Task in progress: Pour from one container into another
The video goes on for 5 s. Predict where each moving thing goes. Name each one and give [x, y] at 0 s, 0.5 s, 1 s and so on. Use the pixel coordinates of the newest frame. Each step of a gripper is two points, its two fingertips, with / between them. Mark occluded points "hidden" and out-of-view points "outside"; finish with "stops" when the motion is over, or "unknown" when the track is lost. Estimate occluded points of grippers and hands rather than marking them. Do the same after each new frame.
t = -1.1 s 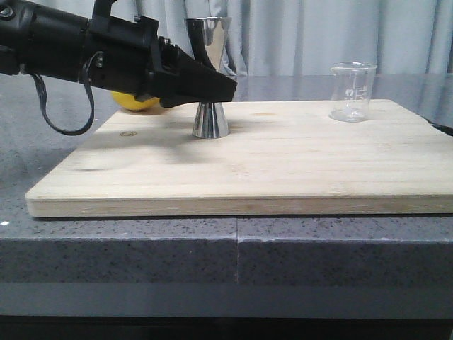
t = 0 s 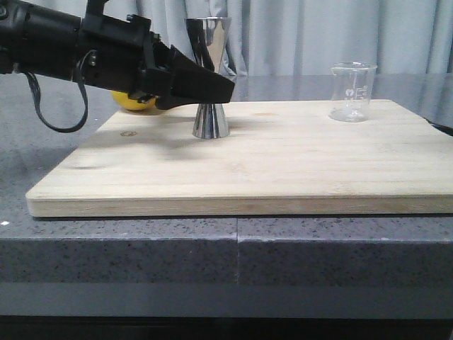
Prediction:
robot's left gripper: [217, 84]/[229, 92] [215, 79]/[226, 83] [217, 83]/[227, 87] [197, 72]/[203, 71] [163, 59]/[166, 57] outside outside stops

